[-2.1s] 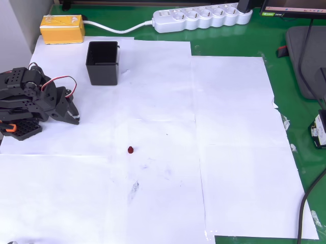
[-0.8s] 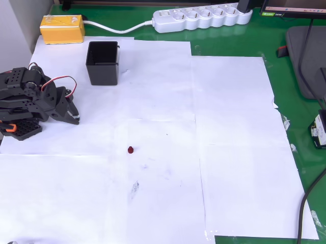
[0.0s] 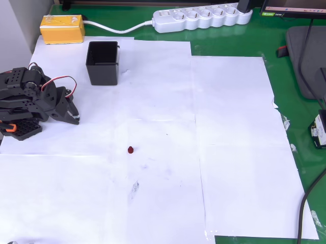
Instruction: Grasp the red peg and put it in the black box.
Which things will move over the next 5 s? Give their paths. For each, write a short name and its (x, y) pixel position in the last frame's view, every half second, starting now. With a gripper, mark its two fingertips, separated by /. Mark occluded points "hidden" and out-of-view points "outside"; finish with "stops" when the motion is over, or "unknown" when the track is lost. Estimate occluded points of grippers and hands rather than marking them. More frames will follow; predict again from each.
black robot gripper: (78, 124)/(79, 120) (79, 128)/(80, 124) (96, 128)/(96, 124) (112, 130)/(112, 126) (115, 130)/(115, 126) (119, 130)/(119, 126) (123, 129)/(123, 125) (127, 129)/(127, 125) (126, 133)/(126, 129) (123, 140)/(125, 133) (120, 147)/(126, 131)

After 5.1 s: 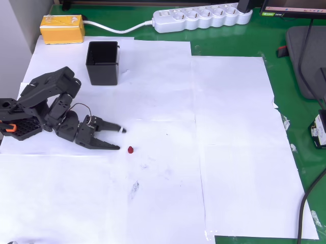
black robot gripper: (120, 148)/(126, 131) (121, 150)/(127, 118) (123, 151)/(129, 119) (125, 154)/(131, 120) (127, 156)/(134, 123) (128, 158)/(136, 125) (130, 159)/(137, 125) (131, 158)/(138, 124) (131, 156)/(138, 123) (131, 156)/(135, 144) (131, 156)/(134, 149)

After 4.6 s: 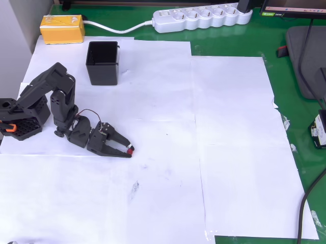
red peg: (130, 151) (130, 151) (143, 134) (160, 101) (127, 72) (112, 65) (102, 58) (106, 55) (106, 54) hidden hidden
black robot gripper: (131, 156)/(134, 149) (131, 156)/(134, 149) (145, 139)/(147, 132) (163, 106)/(164, 98) (126, 78)/(129, 70) (110, 70)/(113, 63) (99, 62)/(103, 56) (102, 60)/(107, 54) (102, 59)/(106, 52) (102, 58)/(109, 40) (102, 60)/(106, 55)

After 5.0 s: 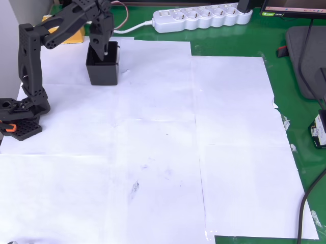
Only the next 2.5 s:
black robot gripper: (102, 60)/(106, 55) (96, 83)/(99, 78) (90, 105)/(92, 100) (84, 127)/(85, 123) (80, 126)/(81, 122) (77, 126)/(78, 122)

